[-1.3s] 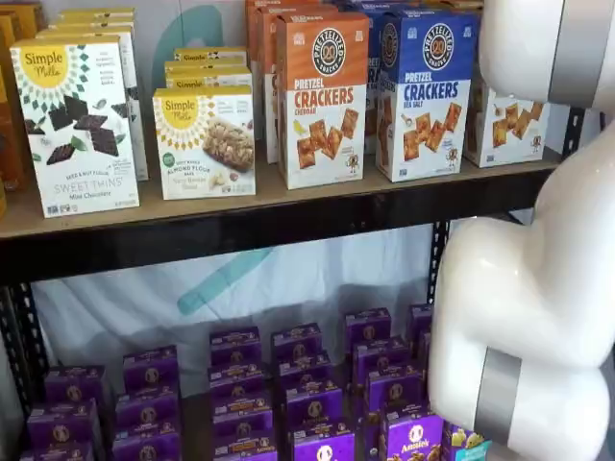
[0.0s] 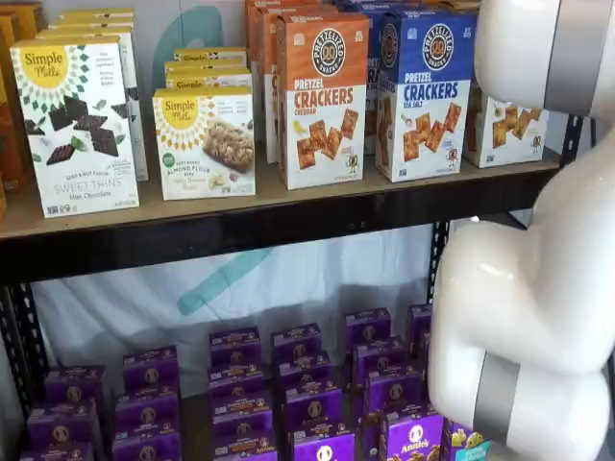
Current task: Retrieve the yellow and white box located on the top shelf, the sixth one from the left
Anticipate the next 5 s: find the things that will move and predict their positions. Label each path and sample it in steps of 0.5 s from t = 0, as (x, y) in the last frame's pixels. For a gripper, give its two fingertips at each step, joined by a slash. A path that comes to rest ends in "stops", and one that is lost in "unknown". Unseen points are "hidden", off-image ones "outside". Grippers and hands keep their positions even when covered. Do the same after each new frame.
robot gripper: (494, 78)/(584, 73) (492, 75)/(581, 71) (493, 71)/(580, 67) (495, 67)/(580, 62) (495, 61)/(577, 56) (494, 56)/(572, 51) (495, 55)/(566, 50) (496, 55)/(561, 50) stops

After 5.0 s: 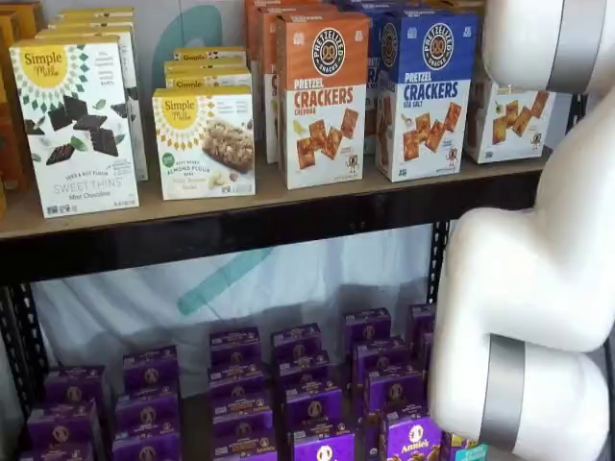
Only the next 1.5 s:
yellow and white pretzel crackers box: (515, 82) (519, 96) (522, 110) (526, 125)
robot gripper: (496, 53)/(561, 48) (500, 65)/(571, 61) (505, 78)/(581, 73) (509, 90)/(591, 85)

